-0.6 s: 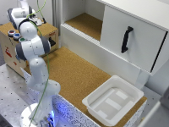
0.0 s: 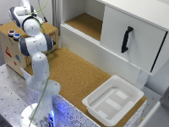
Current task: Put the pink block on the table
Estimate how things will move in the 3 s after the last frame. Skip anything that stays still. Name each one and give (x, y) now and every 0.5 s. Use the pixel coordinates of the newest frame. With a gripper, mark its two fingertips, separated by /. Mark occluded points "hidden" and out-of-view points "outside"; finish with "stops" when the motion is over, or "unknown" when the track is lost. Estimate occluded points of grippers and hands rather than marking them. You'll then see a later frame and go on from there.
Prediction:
pink block: hidden hidden hidden (41, 32) (48, 42) (57, 53) (63, 59)
gripper: (34, 27)/(25, 30) (32, 29)/(27, 30) (34, 28)/(30, 28) (41, 28)/(38, 28) (49, 39)/(46, 38) (60, 52)/(58, 51) (66, 59)/(63, 57)

